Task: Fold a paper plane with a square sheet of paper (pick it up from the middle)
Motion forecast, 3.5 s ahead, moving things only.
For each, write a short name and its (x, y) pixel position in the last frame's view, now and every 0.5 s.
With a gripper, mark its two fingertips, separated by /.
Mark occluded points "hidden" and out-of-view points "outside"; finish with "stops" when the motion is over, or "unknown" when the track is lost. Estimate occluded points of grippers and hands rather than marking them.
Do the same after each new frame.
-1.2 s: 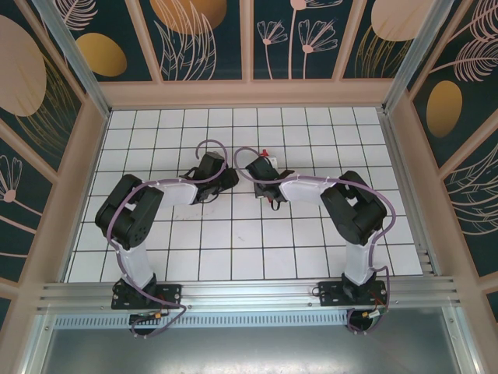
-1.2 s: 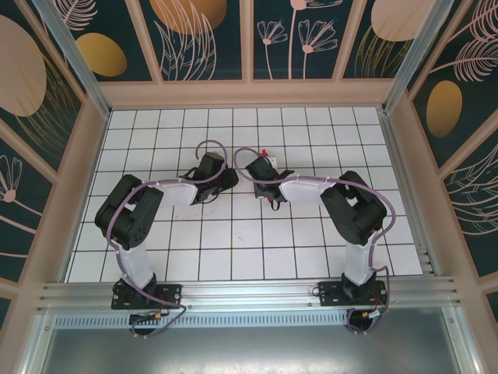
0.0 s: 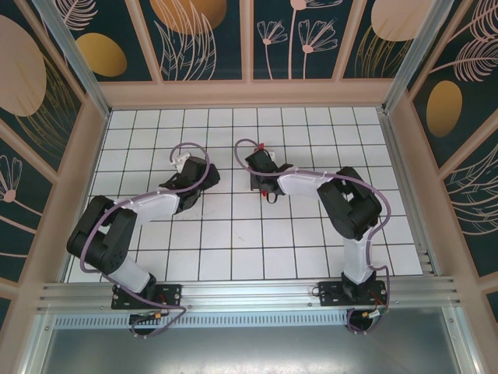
red paper plane: (262, 169) (253, 153) (246, 155) stops
robot's left gripper: (187, 182)/(210, 171) (182, 184)/(205, 173) (179, 183)/(203, 172) (167, 170)/(192, 159) (141, 174)/(168, 162) (124, 181)/(152, 170) (124, 180)/(152, 172) (130, 176)/(157, 170)
robot's right gripper: (263, 179)/(263, 179) (253, 162)/(254, 162) (246, 161)/(253, 161) (272, 121)/(292, 125) (329, 141)/(355, 152) (351, 169)/(376, 181) (343, 165)/(369, 173) (341, 165)/(366, 170)

